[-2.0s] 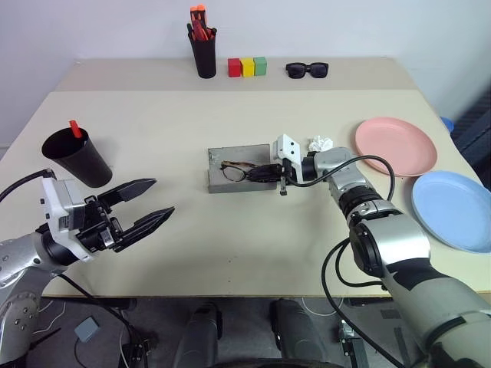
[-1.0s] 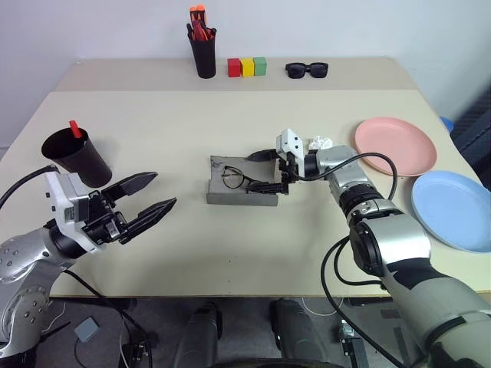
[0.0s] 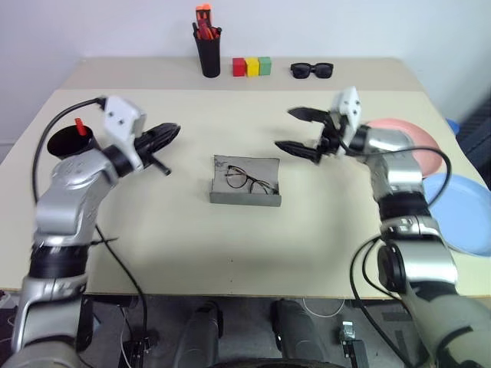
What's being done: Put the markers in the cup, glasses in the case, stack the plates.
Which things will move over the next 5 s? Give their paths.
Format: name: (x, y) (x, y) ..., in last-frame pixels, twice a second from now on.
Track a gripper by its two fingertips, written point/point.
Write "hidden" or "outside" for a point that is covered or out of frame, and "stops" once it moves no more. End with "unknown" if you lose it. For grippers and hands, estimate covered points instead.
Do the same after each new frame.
gray glasses case: (245, 181) (247, 181) (249, 181) (249, 181) (253, 188) (255, 195) stops
left gripper: (176, 124)/(180, 127) (201, 125)/(205, 129) (214, 135)/(217, 139) (216, 140)/(219, 144) (222, 163)/(225, 167) (228, 186)/(230, 189) (249, 185)/(252, 199) (284, 175)/(287, 206) (301, 180)/(303, 219) (303, 187)/(303, 227) (302, 177)/(309, 215)
right gripper: (287, 111)/(274, 143) (337, 162)/(321, 192) (357, 176)/(338, 210) (357, 189)/(342, 225) (349, 190)/(335, 227) (346, 194)/(332, 227) (371, 193)/(349, 219) (411, 185)/(378, 204) (427, 198)/(392, 209) (424, 212)/(404, 217) (431, 204)/(424, 208)

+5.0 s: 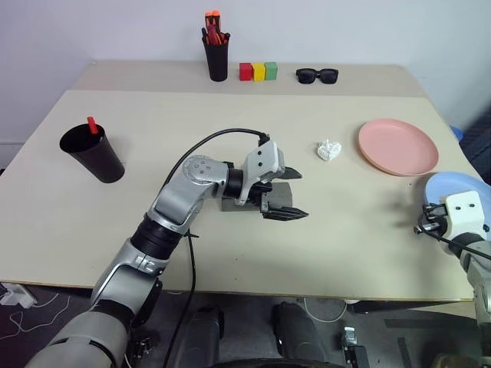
blue plate: (470, 210) (438, 156) (405, 142) (397, 140) (395, 140) (395, 140) (396, 140) (393, 139) (390, 138) (395, 140) (399, 143)
pink plate: (398, 147) (395, 145) (394, 144) (395, 144) (394, 144) (394, 144) (395, 144) (393, 143) (389, 142) (395, 144) (398, 146)
crumpled white paper: (329, 150) (327, 149) (327, 149) (327, 149) (327, 149) (326, 149) hidden hidden (385, 150) stops
left gripper: (302, 177)/(309, 215) (297, 162)/(314, 192) (289, 155)/(311, 182) (272, 152)/(296, 173) (262, 150)/(287, 171) (263, 149)/(287, 171) (269, 152)/(293, 176) (286, 158)/(306, 186) (292, 160)/(311, 189) (222, 126)/(252, 145) (177, 155)/(208, 176)
right gripper: (431, 204)/(424, 208) (400, 158)/(394, 162) (376, 149)/(371, 155) (338, 123)/(317, 141) (322, 139)/(300, 155) (326, 144)/(314, 149) (355, 129)/(344, 134) (389, 126)/(380, 131) (400, 135)/(379, 139) (388, 135)/(361, 150) (403, 169)/(375, 187)

